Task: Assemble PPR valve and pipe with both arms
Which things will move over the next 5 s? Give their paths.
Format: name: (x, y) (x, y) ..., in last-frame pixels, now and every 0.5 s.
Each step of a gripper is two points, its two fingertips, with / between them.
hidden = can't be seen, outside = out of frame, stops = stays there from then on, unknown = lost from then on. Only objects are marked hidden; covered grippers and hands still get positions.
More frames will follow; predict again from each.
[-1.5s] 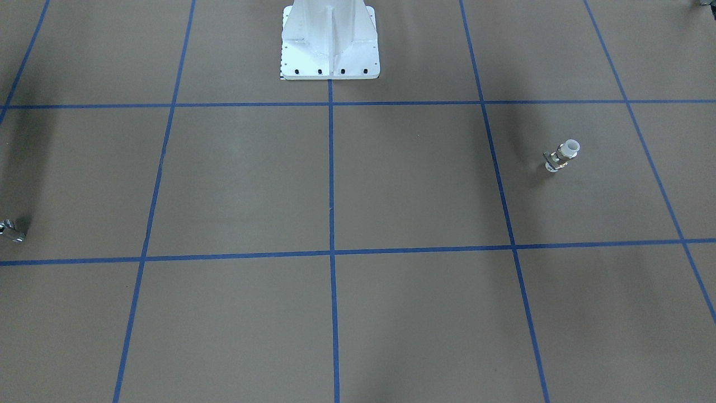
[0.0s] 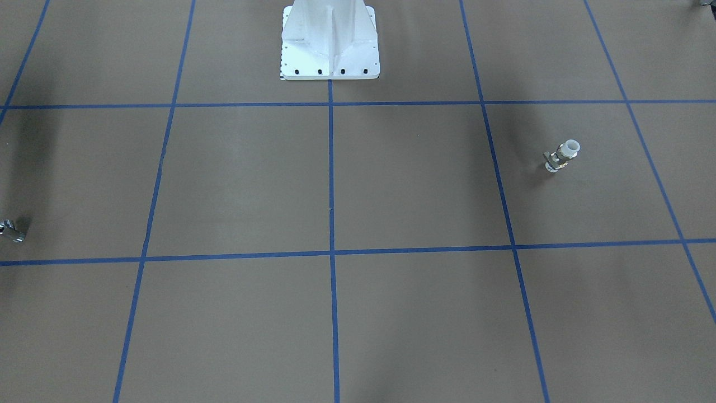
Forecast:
white PPR valve with brass body: (562, 156) (562, 156) (562, 156) (562, 156) (562, 156) (562, 156) (562, 156) (562, 156) (561, 155) (559, 153) (532, 160)
robot's left gripper: outside outside/(688, 166) (639, 174)/(597, 170) (604, 165)/(565, 163) (589, 159)/(552, 157) (583, 159)/(552, 157) (580, 160)/(553, 158) (582, 157)/(555, 155) (576, 154)/(552, 152) (571, 153)/(553, 152) (560, 146)/(541, 144)

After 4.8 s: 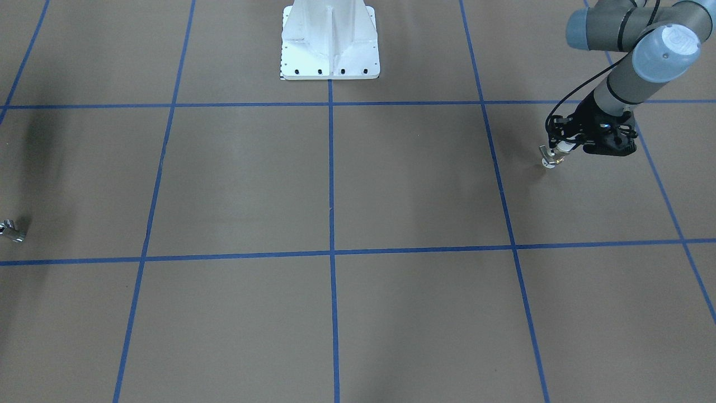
white PPR valve with brass body: (557, 152) (486, 173) (414, 194) (346, 214) (338, 209) (329, 204) (324, 201) stops
robot's left gripper: (568, 149)/(550, 147) (517, 141)/(496, 141) (402, 167)/(379, 168) (361, 202)/(339, 202) (345, 200)/(324, 199) (337, 196)/(317, 194) (336, 196)/(316, 195) (340, 197)/(315, 195) (348, 198)/(307, 194) (353, 198)/(309, 193) (397, 197)/(350, 188)

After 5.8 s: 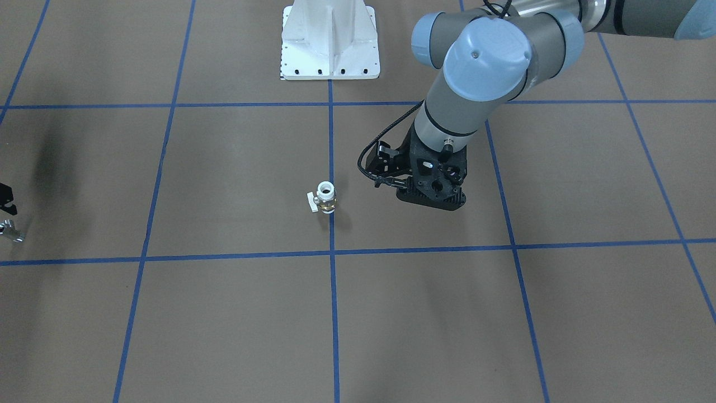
robot's left gripper: (426, 194)/(378, 184) (430, 195)/(383, 185) (429, 195)/(383, 185) (429, 195)/(382, 185) (428, 195)/(382, 185) (428, 195)/(381, 185) (427, 195)/(381, 185) (427, 195)/(381, 185) (438, 196)/(393, 184) (539, 216)/(492, 202) (598, 215)/(552, 203)
robot's right gripper: (4, 212)/outside (21, 212)/outside (19, 213)/outside (17, 218)/outside (13, 223)/outside (11, 223)/outside (10, 224)/outside outside outside (45, 223)/(28, 227) (178, 207)/(163, 206)

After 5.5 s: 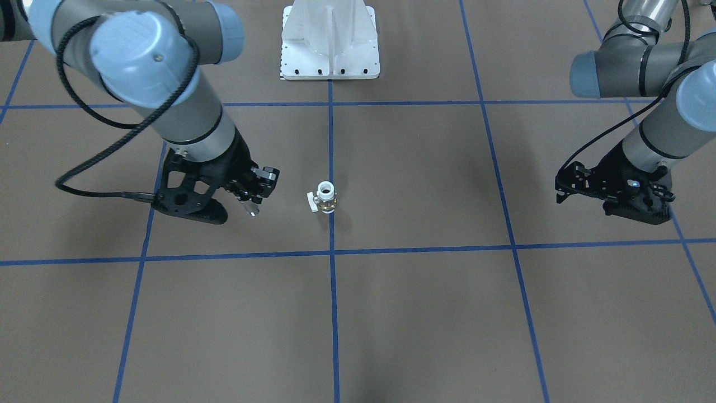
robot's right gripper: (271, 201)/(257, 198) (325, 195)/(311, 192) (334, 189)/(321, 186) (335, 189)/(322, 186) stops

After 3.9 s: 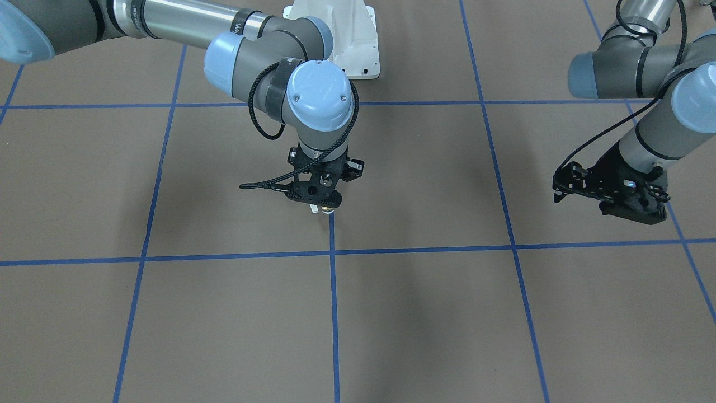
robot's left gripper: (602, 212)/(557, 201) (602, 212)/(557, 201) (602, 213)/(557, 201) (602, 212)/(558, 201) (603, 212)/(558, 200) (603, 212)/(558, 201) (603, 212)/(558, 200) (603, 212)/(558, 200) (603, 212)/(558, 200) (645, 209)/(597, 198) outside/(697, 191)
robot's right gripper: (332, 185)/(320, 182) (335, 183)/(322, 181) (334, 183)/(321, 181) (331, 186)/(319, 184) (332, 186)/(320, 184) (332, 187)/(320, 185) (333, 189)/(317, 187) (344, 189)/(307, 184) (351, 174)/(306, 169) (258, 159)/(206, 152) (42, 179)/outside

